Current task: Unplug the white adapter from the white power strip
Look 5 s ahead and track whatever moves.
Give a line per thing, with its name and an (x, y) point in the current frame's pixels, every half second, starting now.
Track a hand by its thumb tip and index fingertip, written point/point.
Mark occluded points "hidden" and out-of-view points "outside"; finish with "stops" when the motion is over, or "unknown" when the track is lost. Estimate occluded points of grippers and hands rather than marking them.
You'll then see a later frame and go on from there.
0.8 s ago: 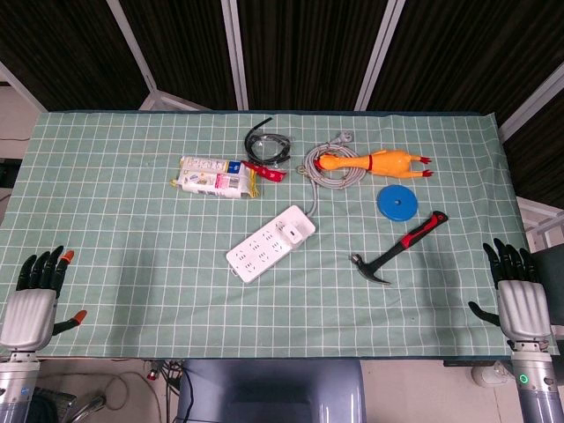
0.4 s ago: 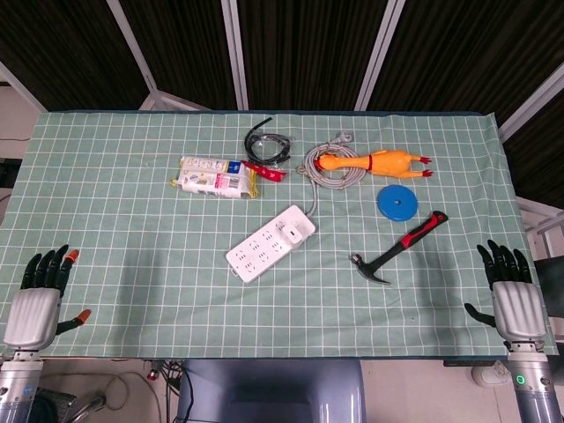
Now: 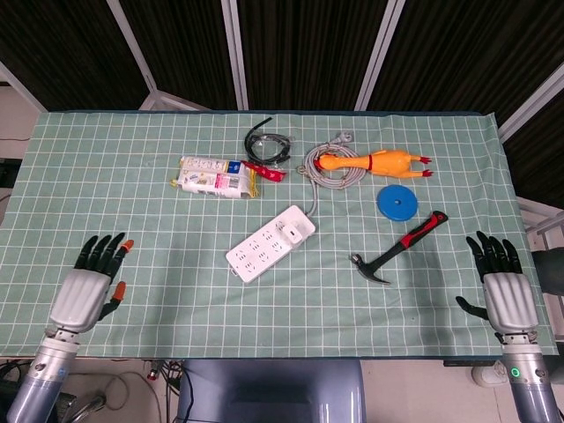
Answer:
left hand: (122, 284)/(132, 241) (205, 285)/(227, 253) (231, 294)/(254, 263) (236, 299)/(260, 269) (238, 298)/(261, 268) (241, 297)/(264, 266) stops
right hand: (457, 298)/(468, 237) (442, 282)/(447, 219) (420, 269)/(415, 207) (387, 261)/(368, 197) (345, 245)/(319, 203) (318, 254)/(288, 221) (315, 251)/(286, 219) (312, 250)/(284, 217) (310, 251)/(286, 220) (307, 250)/(287, 221) (305, 246)/(287, 221)

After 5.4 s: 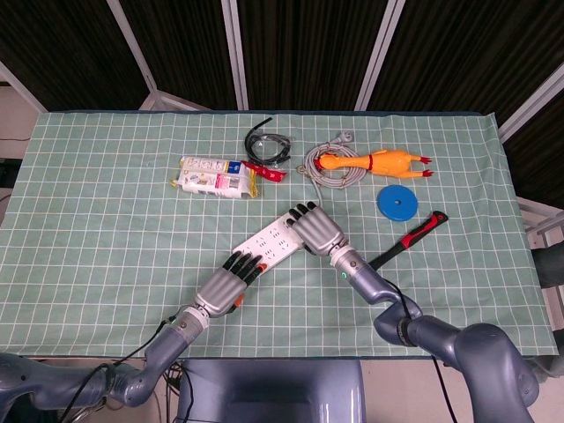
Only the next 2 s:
white adapter: hidden (299, 231) (298, 226) (335, 220) (374, 251)
left hand: (242, 295)/(265, 265) (242, 296)/(265, 265) (241, 297)/(264, 267) (223, 271)/(240, 226) (165, 273)/(167, 215)
right hand: (304, 245)/(287, 221) (304, 241)/(288, 218) (303, 236)/(286, 211) (339, 229)/(325, 204) (375, 247)/(357, 201)

